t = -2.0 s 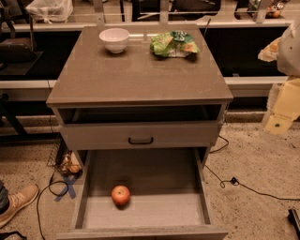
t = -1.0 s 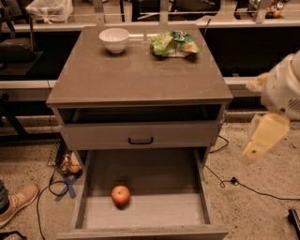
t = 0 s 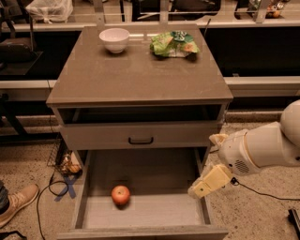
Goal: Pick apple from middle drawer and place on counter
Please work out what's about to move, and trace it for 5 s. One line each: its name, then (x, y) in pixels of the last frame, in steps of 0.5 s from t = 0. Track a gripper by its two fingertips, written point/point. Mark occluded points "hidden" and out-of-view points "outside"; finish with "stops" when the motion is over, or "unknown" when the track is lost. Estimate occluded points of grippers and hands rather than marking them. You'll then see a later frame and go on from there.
robot gripper: (192, 194)/(210, 137) (189, 199)/(208, 144) (181, 215)/(201, 165) (167, 220)/(184, 173) (161, 223)/(178, 176) (157, 222)/(173, 176) (148, 214)/(162, 170) (139, 213)/(149, 169) (131, 214)/(140, 171) (123, 218)/(134, 175) (120, 220)/(131, 178)

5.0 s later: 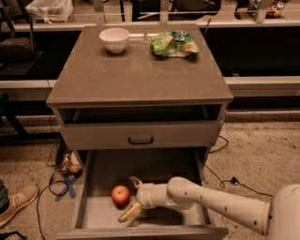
red apple: (120, 195) (120, 196) (118, 199) (126, 196) (134, 194) (141, 190) (146, 182) (157, 166) (162, 153) (168, 136) (175, 110)
robot gripper: (120, 220)/(131, 178) (117, 215)/(126, 184) (115, 210)/(123, 189) (124, 208)/(131, 186) (132, 206)/(138, 183) (139, 202)/(145, 179) (144, 195)/(150, 171) (154, 179)/(161, 154) (159, 168)/(165, 140) (165, 151)/(171, 122) (172, 126)/(181, 97)

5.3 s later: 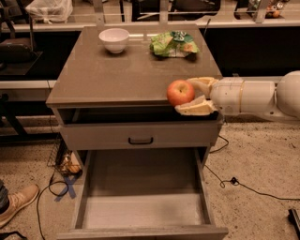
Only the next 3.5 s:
red apple: (180, 93) (176, 79) (168, 67) (162, 67) (155, 67) (151, 67) stops
robot gripper: (176, 109)/(187, 81) (172, 94)/(183, 68) (164, 80)/(176, 57) (158, 79)/(169, 58) (152, 77)/(162, 59) (148, 77)/(157, 60) stops

